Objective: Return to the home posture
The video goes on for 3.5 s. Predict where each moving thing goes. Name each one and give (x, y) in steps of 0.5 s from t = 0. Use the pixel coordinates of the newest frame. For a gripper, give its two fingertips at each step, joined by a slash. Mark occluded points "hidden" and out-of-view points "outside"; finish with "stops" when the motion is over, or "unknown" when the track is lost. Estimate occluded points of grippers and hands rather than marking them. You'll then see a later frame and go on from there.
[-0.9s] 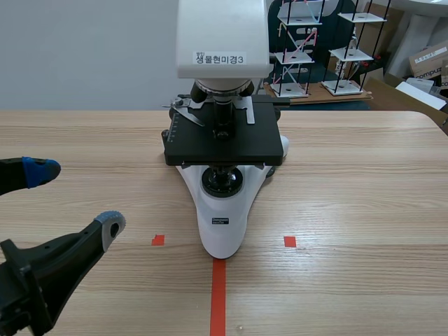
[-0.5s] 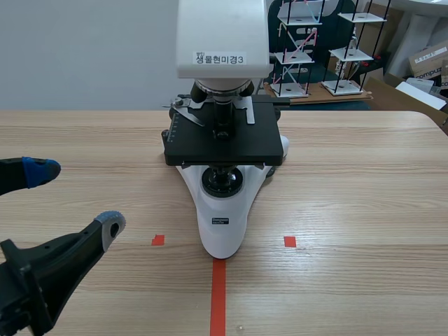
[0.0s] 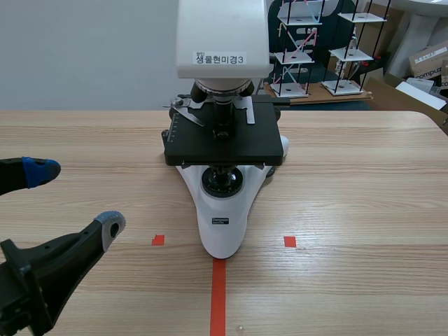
right gripper: outside outside outside (419, 185)/(349, 225) (429, 167)/(354, 211) (431, 162)/(356, 206) stops

